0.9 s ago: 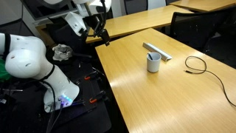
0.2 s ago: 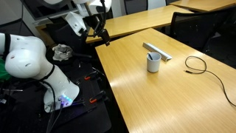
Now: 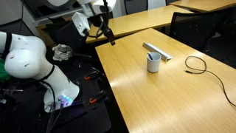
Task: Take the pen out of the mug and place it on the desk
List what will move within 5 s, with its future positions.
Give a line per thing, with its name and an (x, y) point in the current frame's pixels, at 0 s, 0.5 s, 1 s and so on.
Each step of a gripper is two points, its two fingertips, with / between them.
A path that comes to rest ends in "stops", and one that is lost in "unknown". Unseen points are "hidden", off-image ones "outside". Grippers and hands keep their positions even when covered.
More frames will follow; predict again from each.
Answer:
gripper: (114, 44)/(107, 36) (141, 49)/(137, 40) (148, 58)/(149, 49) (143, 55)/(147, 45) (143, 55)/(147, 46) (146, 55)/(149, 49) (151, 56)/(155, 51) (153, 58)/(157, 54) (151, 60)/(155, 57) (150, 60)/(153, 58) (153, 57)/(153, 57)

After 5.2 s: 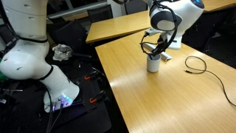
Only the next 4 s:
black pen: (152, 61) (152, 61) (152, 61) (153, 61) (154, 60) (156, 56) (152, 56) (152, 73) (152, 76)
gripper: (154, 56)/(154, 56) (154, 56)/(155, 56) (152, 59)/(153, 58) (151, 59)/(153, 58) (152, 57)/(153, 57) (152, 49)/(153, 48) (147, 50)/(148, 49) (146, 68)/(147, 67) (146, 75)/(147, 72)

